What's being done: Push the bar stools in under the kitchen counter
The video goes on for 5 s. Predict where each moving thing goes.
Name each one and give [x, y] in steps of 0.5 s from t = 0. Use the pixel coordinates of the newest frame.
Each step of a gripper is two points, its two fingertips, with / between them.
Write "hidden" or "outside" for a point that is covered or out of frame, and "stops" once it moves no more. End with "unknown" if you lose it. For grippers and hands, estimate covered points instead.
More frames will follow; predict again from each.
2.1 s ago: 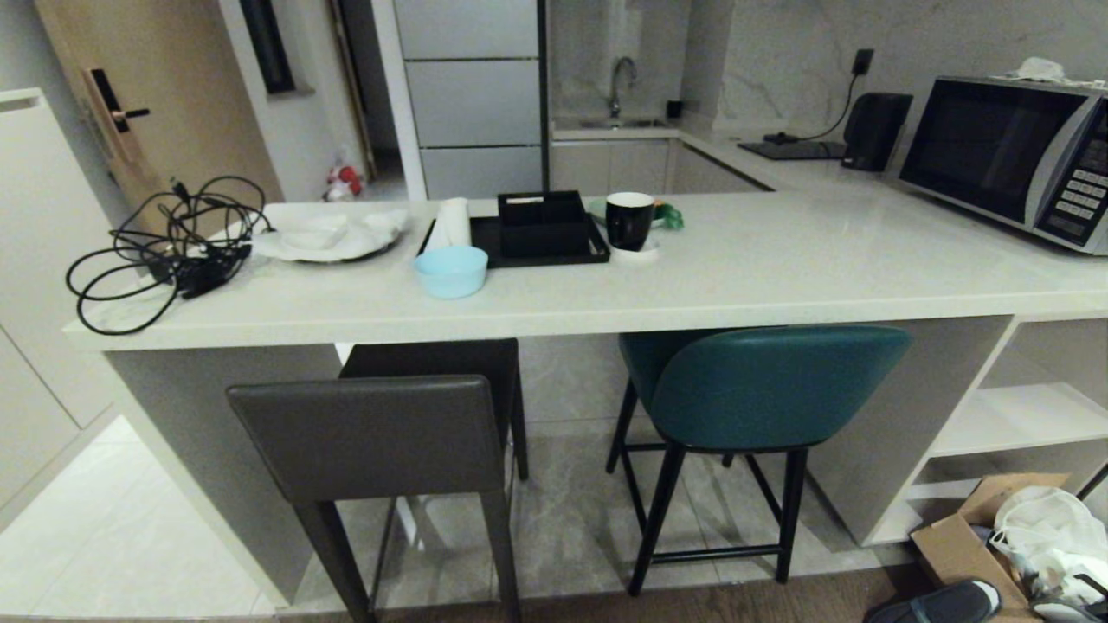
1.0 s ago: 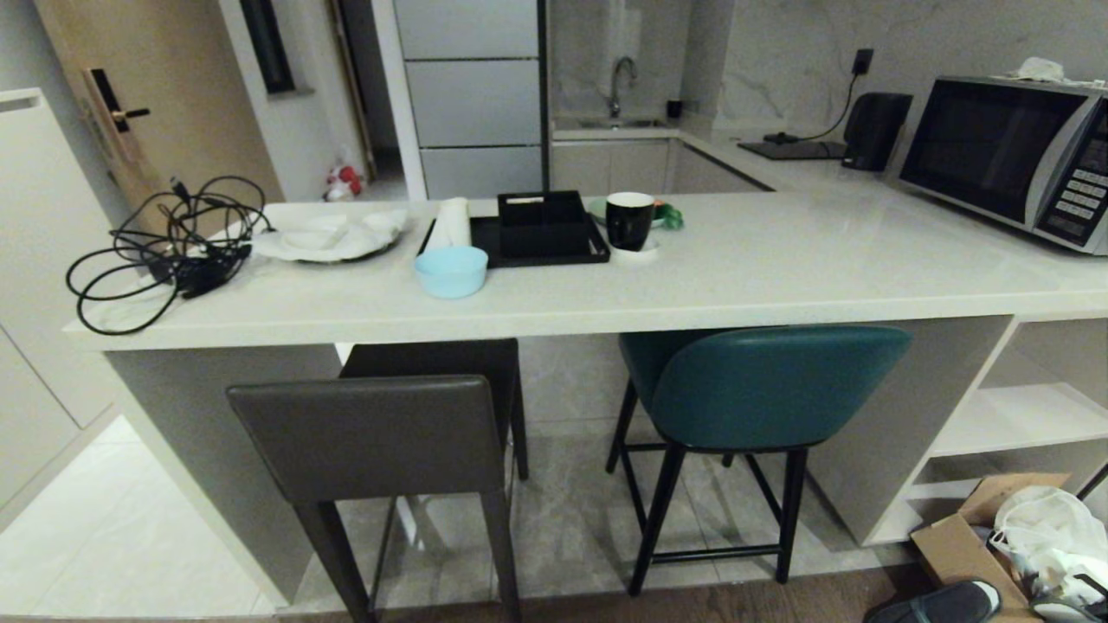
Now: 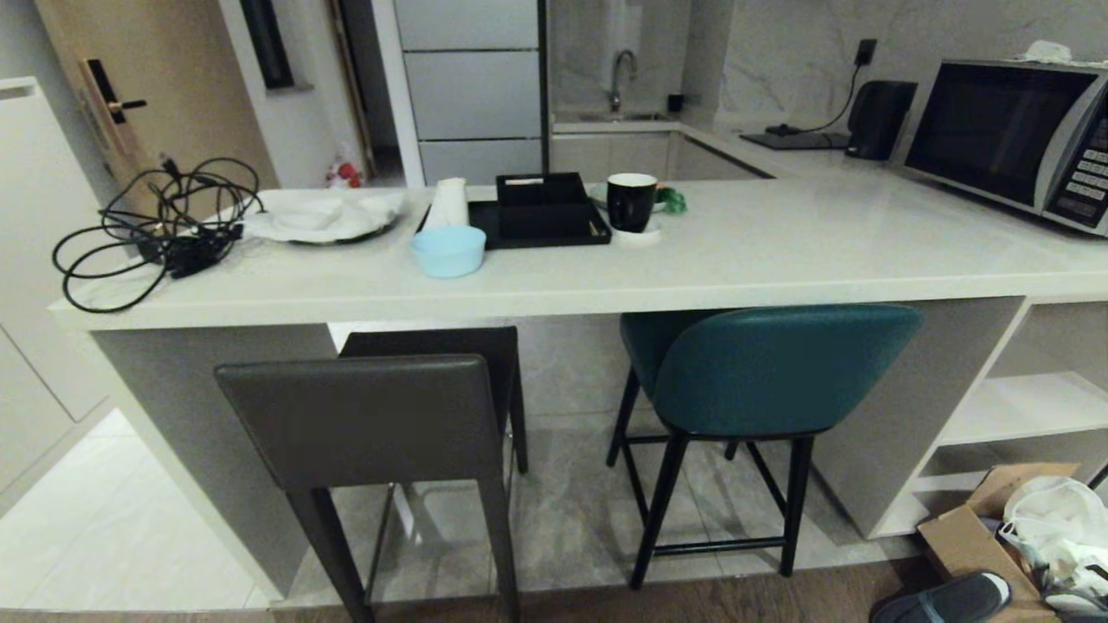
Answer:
dark gray bar stool: [390, 436] [383, 425] [376, 415] [416, 413] [478, 412] [509, 412] [510, 433] [506, 471] [500, 490] stops

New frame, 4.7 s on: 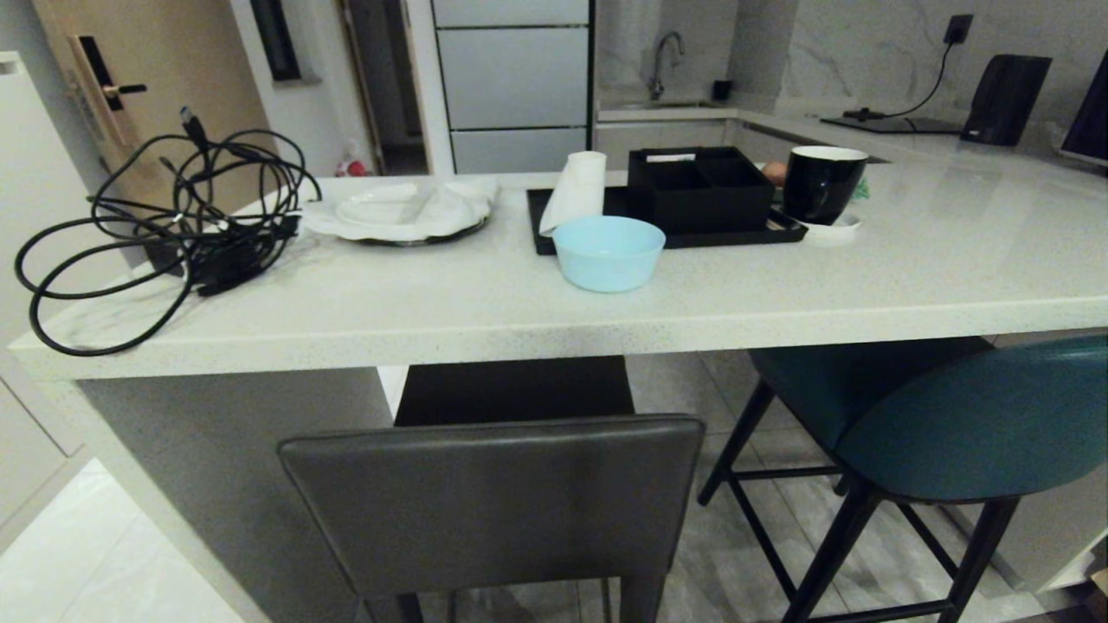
robot's left gripper: outside outside [98, 598]/outside [199, 531]/[244, 606] [250, 509]/[298, 578] [221, 481]/[236, 559] [259, 481]/[250, 569] [300, 482]/[289, 555] [319, 461]/[308, 528] [344, 468]/[330, 541] [352, 477]/[335, 555]
robot's right gripper: outside outside [1048, 599]/[1087, 524] [944, 496]/[995, 445] [905, 595]/[917, 518] [869, 593]/[857, 504] [789, 582]/[774, 492] [747, 561]/[736, 475] [718, 544]/[709, 464] [665, 541]/[664, 459] [662, 543]/[662, 463]

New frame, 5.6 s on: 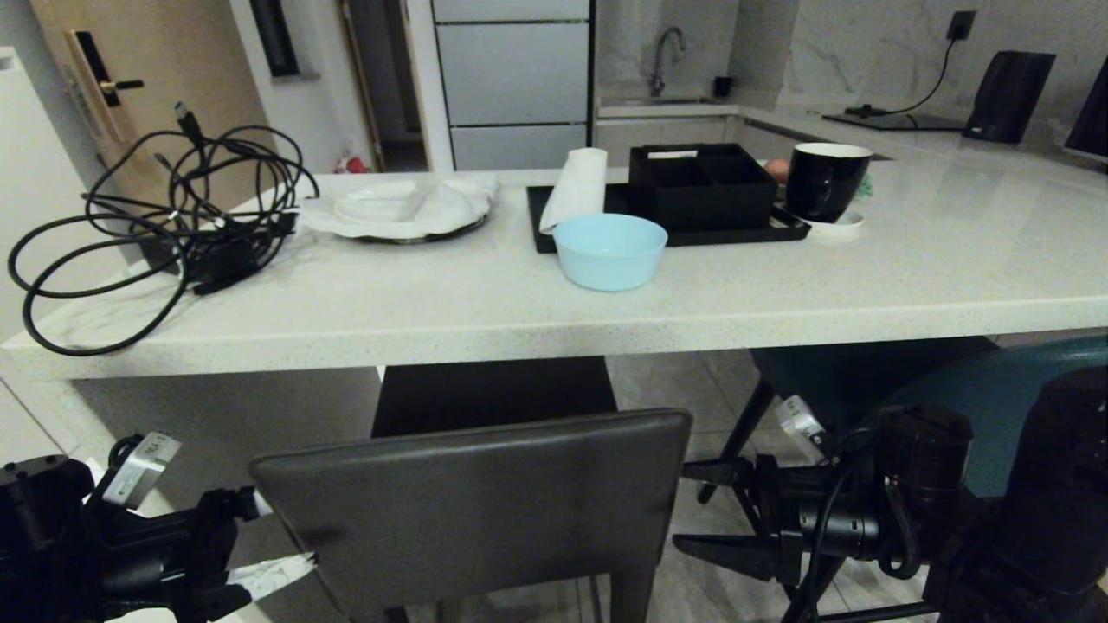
dark gray bar stool: [483, 497] [475, 494] [469, 491] [467, 492] [444, 504] [447, 509] [447, 509] [442, 510] [446, 513] stops
robot's left gripper: [328, 477]/[316, 551] [325, 478]/[314, 552] [325, 478]/[315, 551] [325, 480]/[314, 552] [326, 481]/[314, 554] [324, 482]/[312, 554] [323, 484]/[312, 556] [324, 490]/[314, 564] [326, 495]/[314, 570] stops
robot's right gripper: [674, 532]/[674, 460] [648, 532]/[650, 459] [645, 527]/[648, 456] [647, 539]/[644, 460] [642, 604]/[623, 497] [639, 550]/[629, 455] [601, 571]/[593, 469] [569, 581]/[566, 476] [565, 592]/[560, 485] [569, 599]/[564, 490] [575, 606]/[568, 495]

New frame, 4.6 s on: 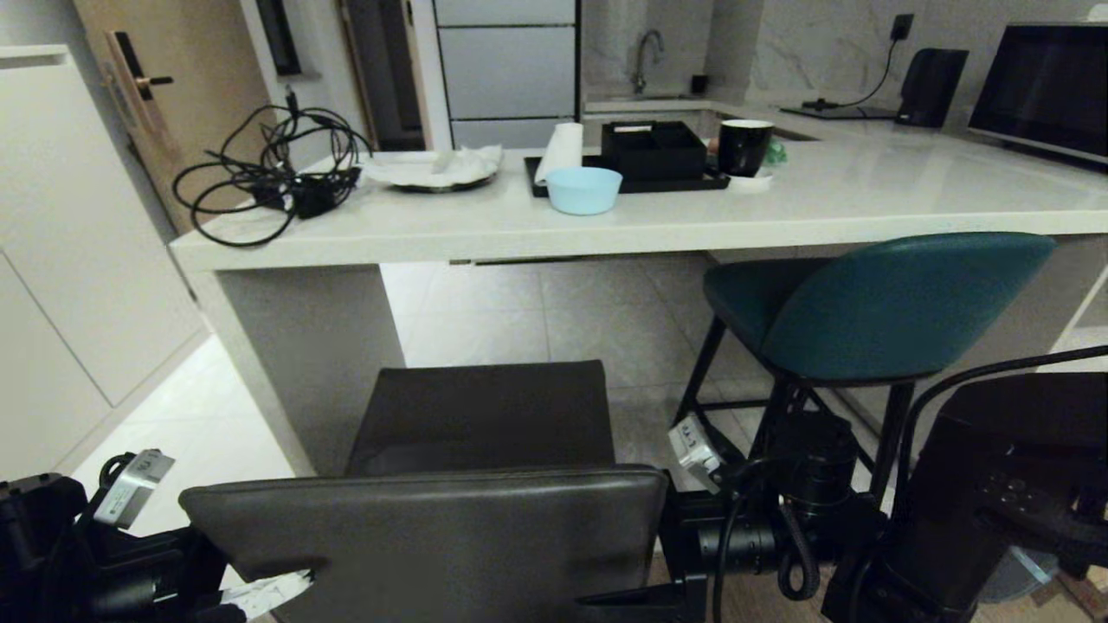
dark gray bar stool: [447, 516] [449, 517] [451, 518] [454, 519] [454, 519] [453, 514] [455, 502] [466, 495] [477, 489] [480, 484] [487, 485]
robot's left gripper: [324, 498]/[312, 573] [321, 498]/[310, 574] [301, 485]/[298, 554] [277, 477]/[280, 543] [271, 476]/[274, 544] [295, 481]/[292, 559] [308, 483]/[301, 564] [325, 470]/[324, 545] [328, 474]/[327, 549] [269, 451]/[292, 497] [218, 428]/[276, 448]
robot's right gripper: [571, 602]/[565, 492] [575, 607]/[568, 495] [588, 617]/[579, 500] [595, 613]/[587, 497] [587, 572]/[593, 474] [595, 517]/[609, 439] [594, 470]/[619, 408] [622, 430]/[650, 383] [639, 435]/[667, 389] [664, 425]/[698, 375] [712, 345]/[786, 313]

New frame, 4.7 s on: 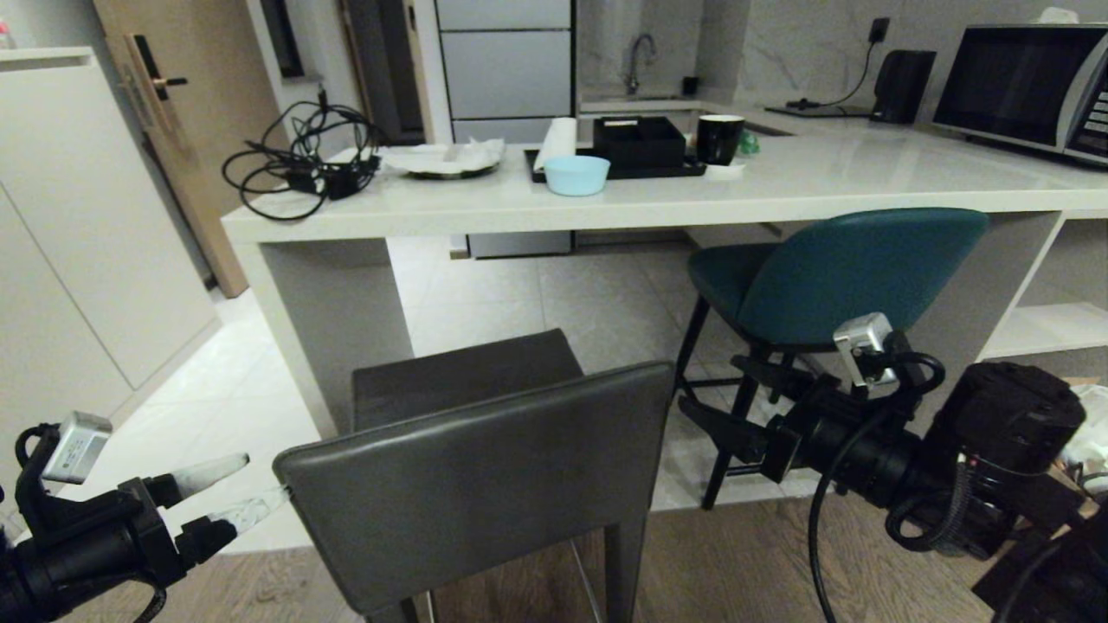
robot's left gripper: [243, 444]/[283, 474] [202, 390]/[280, 397] [168, 350]/[274, 351] [117, 347]/[229, 341] [84, 359]/[145, 355] outside/[3, 375] outside outside outside stops
robot's right gripper: [682, 389]/[735, 348] [753, 293]/[851, 279] [844, 295]/[958, 284] [953, 305]/[1083, 303] [1094, 307]/outside outside outside outside outside outside outside

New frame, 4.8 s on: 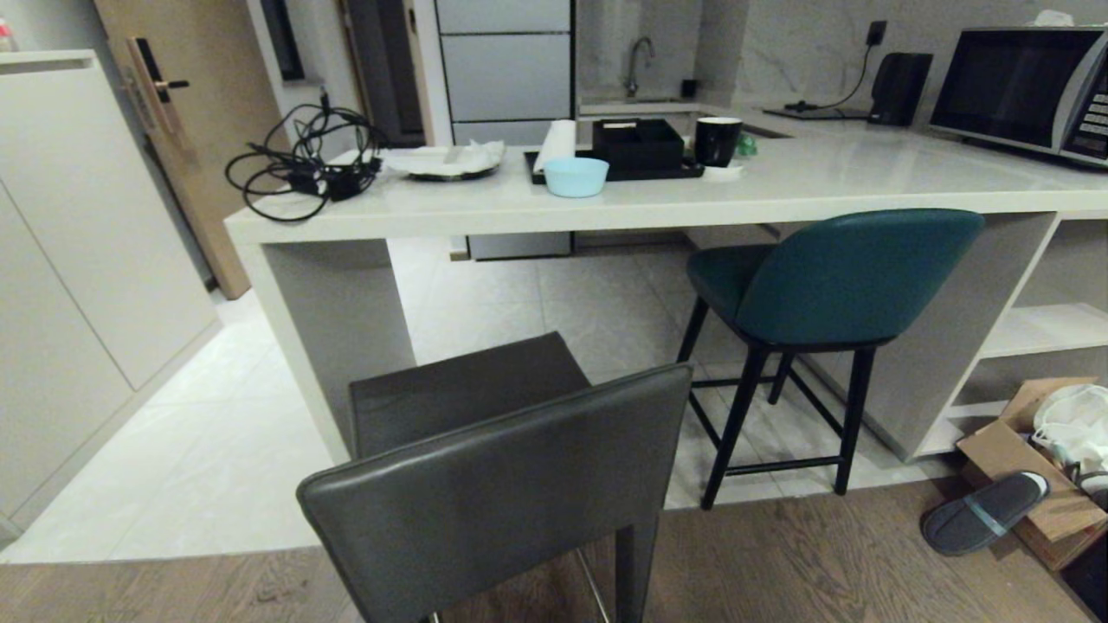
dark gray bar stool: [495, 490] [462, 489] [428, 487] [391, 486] [309, 484] [242, 483] [195, 484] [162, 482] [147, 483] [136, 484] [118, 508]

